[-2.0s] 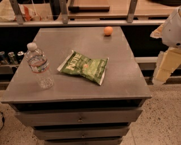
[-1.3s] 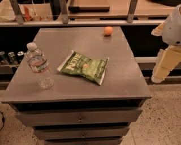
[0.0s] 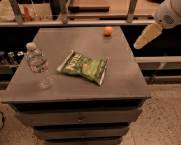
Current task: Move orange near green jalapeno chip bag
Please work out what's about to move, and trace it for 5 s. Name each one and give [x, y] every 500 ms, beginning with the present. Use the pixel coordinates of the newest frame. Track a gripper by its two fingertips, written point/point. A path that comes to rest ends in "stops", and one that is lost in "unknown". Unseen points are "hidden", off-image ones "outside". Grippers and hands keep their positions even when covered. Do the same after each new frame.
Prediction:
robot gripper: [136, 47]/[152, 15] [131, 42]/[144, 17] [125, 37]/[136, 19] [120, 33]/[129, 20] [114, 31]/[124, 20] [109, 30]/[118, 20] [109, 30]/[116, 22] [108, 31]/[115, 23] [104, 34]/[109, 25] [100, 36]/[106, 27] [96, 37]/[105, 28]

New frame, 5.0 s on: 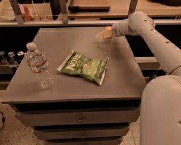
orange: [108, 31] [107, 31] [105, 31] [105, 31] [106, 29] [104, 30] [99, 34] [97, 44] [96, 48] [95, 49] [95, 50]
robot gripper: [96, 37]/[105, 28] [97, 36]/[105, 28] [100, 34]/[102, 29] [101, 34]/[103, 29] [102, 33]/[104, 27] [101, 34]/[102, 27] [97, 40]/[98, 30] [97, 49]/[95, 40] [96, 53]/[93, 43] [96, 55]/[92, 45] [96, 56]/[92, 46]

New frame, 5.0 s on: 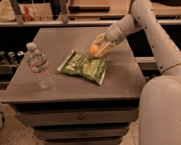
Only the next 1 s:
robot gripper: [96, 56]/[92, 46] [96, 57]/[90, 43] [98, 59]/[89, 39]

